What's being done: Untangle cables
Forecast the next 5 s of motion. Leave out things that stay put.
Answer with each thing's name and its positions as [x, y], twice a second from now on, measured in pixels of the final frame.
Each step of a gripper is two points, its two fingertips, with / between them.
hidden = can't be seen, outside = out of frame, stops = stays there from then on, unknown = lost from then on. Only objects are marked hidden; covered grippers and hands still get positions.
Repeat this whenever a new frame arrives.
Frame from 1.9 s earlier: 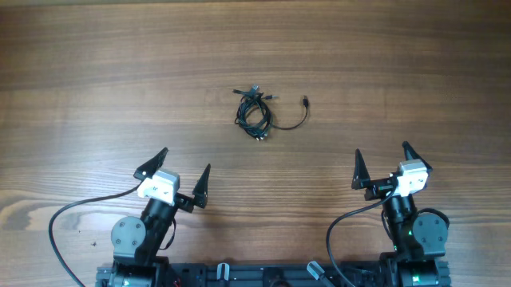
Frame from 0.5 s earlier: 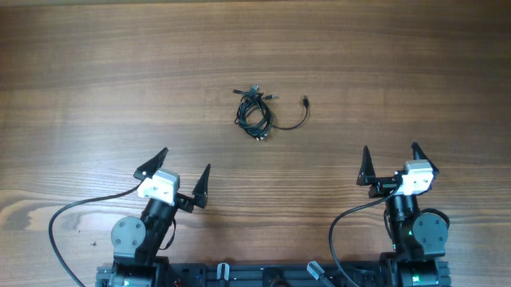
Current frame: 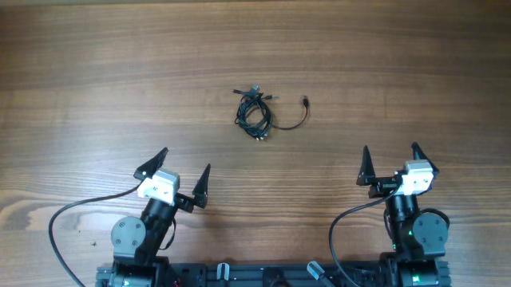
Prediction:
thick black cable: [263, 116] [263, 116] [263, 116] [263, 116] [263, 116] [263, 116] [267, 112] [285, 97] [296, 117] [294, 125] [291, 132]
thin black cable with silver USB plug: [254, 113] [254, 113] [254, 113] [254, 113] [254, 113] [254, 113] [259, 106] [281, 85] [294, 110] [293, 119] [291, 129]
thin black cable with small plugs: [252, 112] [252, 112] [252, 112] [252, 112] [252, 112] [252, 112] [257, 106] [279, 84] [291, 108] [286, 115] [280, 121]
robot's left gripper: [167, 149]/[208, 165] [165, 148]/[205, 161] [163, 133]/[203, 141] [185, 121]/[220, 122] [187, 81]/[221, 80] [220, 91]/[246, 72] [250, 95]/[253, 93] [296, 58]/[296, 58] [311, 81]/[311, 81] [315, 84]/[315, 84] [242, 87]/[242, 87]
robot's right gripper: [366, 147]/[411, 144] [365, 149]/[408, 147] [370, 148]/[415, 148] [365, 142]/[409, 143] [352, 141]/[393, 139] [351, 141]/[391, 139] [351, 141]/[391, 141] [331, 125]/[362, 128] [307, 119]/[322, 126] [315, 119]/[315, 119] [310, 132]/[310, 132]

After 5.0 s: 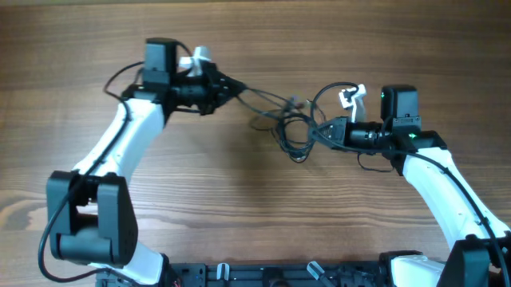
thick black cable: [291, 132] [294, 133] [296, 133] [299, 132] [302, 133] [297, 141] [302, 141] [297, 135] [295, 134] [296, 138] [299, 146]
thin black cable with silver USB plug: [291, 129] [294, 129] [298, 129] [301, 128] [304, 130] [296, 136] [300, 138] [298, 132] [295, 132] [295, 135] [296, 144]
thin black cable with small plugs: [280, 121] [285, 124] [291, 127] [295, 129] [299, 132] [291, 136] [295, 140] [294, 133] [291, 133] [289, 135] [287, 143]
robot's left gripper: [242, 87]/[242, 87] [232, 121]/[235, 118] [283, 140]/[290, 140] [281, 134]/[295, 131] [303, 137]/[303, 137] [271, 110]/[271, 110] [276, 125]/[281, 122] [285, 137]/[297, 134] [299, 141]/[300, 141] [271, 118]/[271, 118] [258, 118]/[258, 118]
robot's right gripper: [310, 132]/[310, 132] [312, 128]/[313, 129] [312, 129]/[312, 129] [308, 129]/[308, 129] [307, 129]/[307, 129] [312, 144]/[313, 144] [309, 139]/[309, 139] [304, 135]/[304, 135] [304, 134]/[304, 134] [314, 147]/[314, 147] [323, 151]/[323, 151]

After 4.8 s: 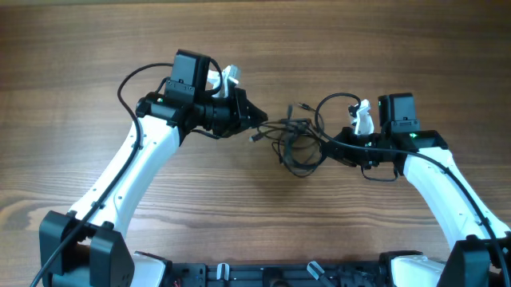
thick black cable: [300, 146] [296, 146] [303, 151] [308, 154] [310, 156] [311, 157] [307, 155] [269, 142] [274, 162] [267, 130] [265, 119]
thin black cable with silver USB plug: [297, 141] [295, 148] [301, 156] [305, 158] [307, 160] [309, 161] [308, 161] [283, 121] [291, 141] [280, 100] [276, 83]
thin black cable with small plugs: [288, 140] [286, 147] [292, 155] [295, 157] [298, 159] [300, 162] [298, 163] [274, 132] [281, 154] [268, 123] [264, 112]
robot's left gripper: [265, 118]/[265, 117] [207, 103]/[214, 96] [236, 129]/[254, 123] [263, 134]/[288, 133] [282, 140]/[294, 141] [265, 144]/[265, 144] [175, 92]/[175, 92] [196, 107]/[208, 99] [224, 123]/[240, 115] [233, 126]/[255, 118] [255, 118]/[274, 116]
robot's right gripper: [323, 150]/[323, 150] [324, 147]/[324, 147] [334, 152]/[343, 158] [332, 158]/[342, 162] [332, 164]/[340, 168] [340, 172]/[341, 173] [351, 171]/[351, 171] [306, 117]/[306, 116] [311, 136]/[311, 136] [298, 80]/[298, 80] [288, 70]/[288, 70]

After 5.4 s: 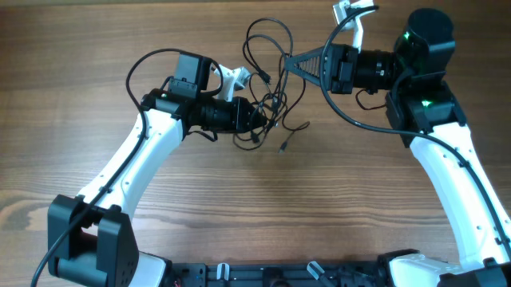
thick black cable: [266, 117] [246, 121] [241, 132] [250, 138] [252, 150] [252, 150] [253, 149] [255, 147] stops
thin black cable with silver USB plug: [275, 77] [291, 111] [273, 136] [277, 154] [282, 160] [281, 161] [281, 159] [279, 152] [279, 154] [279, 161] [279, 162]
thin black cable with small plugs: [263, 111] [235, 119] [228, 128] [246, 133] [247, 144] [248, 144] [248, 142] [249, 138] stops
robot's left gripper: [263, 122]/[265, 122] [220, 125]/[220, 125] [213, 121]/[213, 121] [245, 115]/[245, 115] [249, 115]/[249, 115] [249, 114]/[249, 114] [250, 112]/[250, 112] [239, 130]/[239, 130] [220, 143]/[220, 143] [241, 122]/[241, 122] [243, 122]/[243, 121]
robot's right gripper: [287, 64]/[287, 64] [313, 87]/[313, 87] [346, 108]/[356, 111] [279, 128]/[293, 114] [262, 124]/[277, 120] [258, 124]/[268, 127] [254, 128]/[263, 131] [269, 119]/[270, 119] [297, 80]/[307, 88] [259, 147]/[282, 143] [255, 137]/[255, 137]

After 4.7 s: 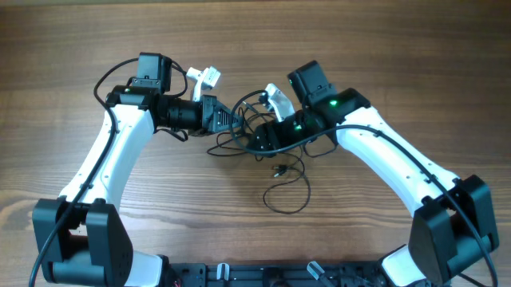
thick black cable: [254, 142] [255, 144] [255, 145] [255, 145] [255, 147] [255, 147] [256, 148] [273, 133] [302, 106] [281, 147] [279, 157]
thin black cable with silver USB plug: [279, 162] [279, 162] [279, 162] [279, 162] [279, 163] [279, 164] [279, 164] [301, 132] [339, 79] [374, 87] [352, 77]
thin black cable with small plugs: [244, 136] [247, 140] [245, 141] [245, 141] [244, 143] [244, 143] [244, 145] [251, 135] [259, 117] [198, 115] [194, 116]
robot's left gripper: [243, 122]/[243, 122] [241, 123]/[241, 123] [240, 124]/[240, 124] [240, 124]/[240, 124] [240, 124]/[240, 124] [240, 124]/[240, 124] [240, 124]/[240, 124] [226, 137]/[226, 137] [199, 136]/[199, 136] [134, 137]/[134, 137] [187, 133]/[207, 118]
robot's right gripper: [248, 148]/[265, 141] [263, 137]/[263, 137] [254, 140]/[262, 137] [254, 129]/[262, 125] [253, 162]/[264, 157] [250, 151]/[258, 147] [254, 149]/[254, 149] [300, 63]/[300, 63] [407, 20]/[407, 20] [460, 76]/[460, 76] [402, 61]/[402, 62]

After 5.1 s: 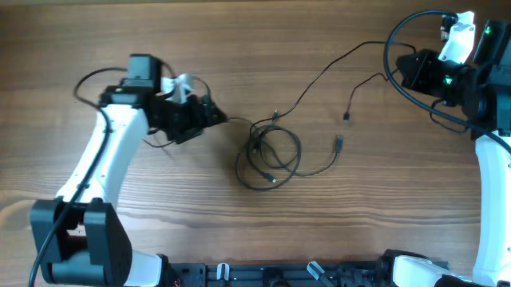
thin black cable with silver USB plug: [345, 75] [344, 79] [342, 84] [339, 88] [339, 88] [340, 91] [343, 96] [347, 100] [359, 108] [404, 71] [444, 75]
thin black cable with small plugs: [196, 116] [194, 116] [193, 116] [193, 116] [193, 116] [194, 116] [201, 110] [208, 106] stops
robot's left gripper: [205, 131]/[227, 119] [245, 121]/[271, 124] [253, 130]/[272, 134] [262, 152]/[276, 155] [263, 145]/[276, 138] [270, 141]/[275, 135] [263, 82]/[263, 82] [311, 105]/[311, 105] [295, 129]/[317, 129] [229, 126]/[251, 117] [227, 127]/[250, 118]
robot's right gripper: [396, 61]/[397, 61] [388, 62]/[388, 62] [388, 62]/[388, 62] [388, 63]/[388, 63] [387, 64]/[388, 64] [387, 65]/[387, 65] [394, 84]/[395, 84] [375, 85]/[376, 85] [376, 97]/[376, 97] [420, 12]/[420, 12] outside

